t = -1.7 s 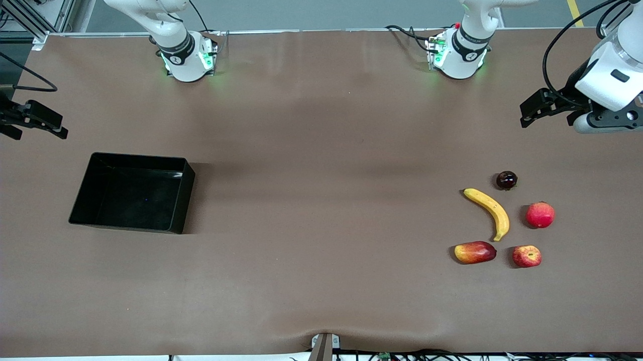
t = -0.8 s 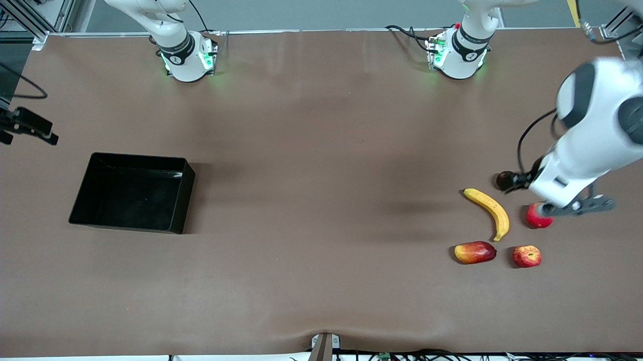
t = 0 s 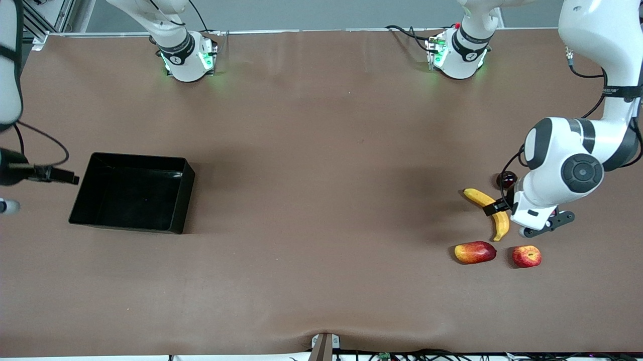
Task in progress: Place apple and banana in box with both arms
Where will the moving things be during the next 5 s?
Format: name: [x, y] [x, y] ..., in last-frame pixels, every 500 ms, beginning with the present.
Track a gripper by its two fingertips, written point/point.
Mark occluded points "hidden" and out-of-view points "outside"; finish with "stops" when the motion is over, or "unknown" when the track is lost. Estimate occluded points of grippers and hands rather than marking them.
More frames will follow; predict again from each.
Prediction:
black box: [133, 193] [133, 193] [133, 193] [134, 191] [138, 177] [169, 167] [229, 170] [291, 178] [334, 190] [348, 197] [350, 202]
yellow banana: [491, 211] [491, 211] [491, 211] [490, 211] [496, 212] [492, 207] [481, 205] [469, 204] [445, 201] [388, 201] [352, 205]
robot's left gripper: [488, 211]/[516, 199] [492, 211]/[516, 198] [489, 215]/[512, 202] [483, 215]/[499, 205] [494, 217]/[503, 212] [495, 208]/[505, 203] [475, 210]/[487, 205] [466, 207]/[478, 204] [449, 205]/[461, 201] [388, 204]/[399, 200] [351, 208]/[362, 205]
robot's right gripper: [42, 178]/[76, 181] [46, 188]/[75, 193] [77, 185]/[96, 187] [86, 186]/[90, 186] [86, 178]/[88, 178] [110, 173]/[111, 173] [174, 170]/[176, 169] [241, 172]/[242, 172] [287, 182]/[288, 182] [300, 190]/[303, 191] [282, 188]/[305, 189]

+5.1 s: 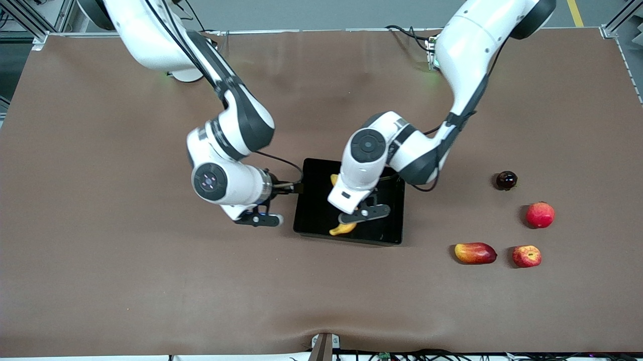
yellow banana: [344, 205] [331, 203] stops
red-yellow apple: [526, 257] [526, 257] [526, 257] [526, 257] [526, 257] [526, 257] [527, 258] [492, 248] [442, 231] hidden hidden
robot's left gripper: [344, 207]/[354, 205] [329, 204]/[339, 203] [334, 218]/[352, 214] [420, 240]/[453, 233] [507, 255]/[540, 254] [514, 254]/[544, 253] [515, 256]/[537, 255] [508, 251]/[531, 252] [411, 220]/[433, 218] [360, 208]/[379, 204] [353, 208]/[371, 205]
robot's right gripper: [270, 188]/[297, 189] [234, 185]/[267, 184] [173, 168]/[209, 171] [97, 149]/[138, 150] [36, 156]/[80, 150] [51, 147]/[92, 141] [41, 146]/[82, 139] [28, 146]/[70, 140] [10, 142]/[56, 136] stops

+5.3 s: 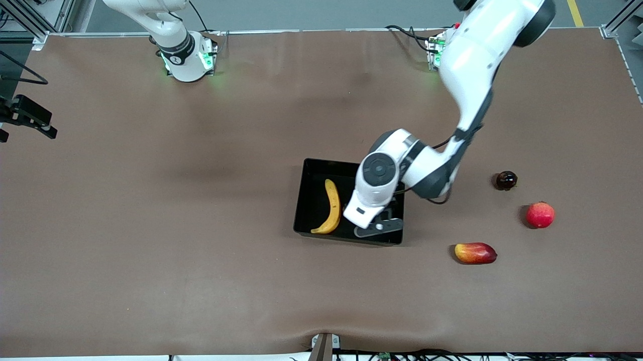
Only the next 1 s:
robot's left gripper: [354, 216]/[381, 210] [447, 200]/[484, 192] [499, 157]/[543, 152]

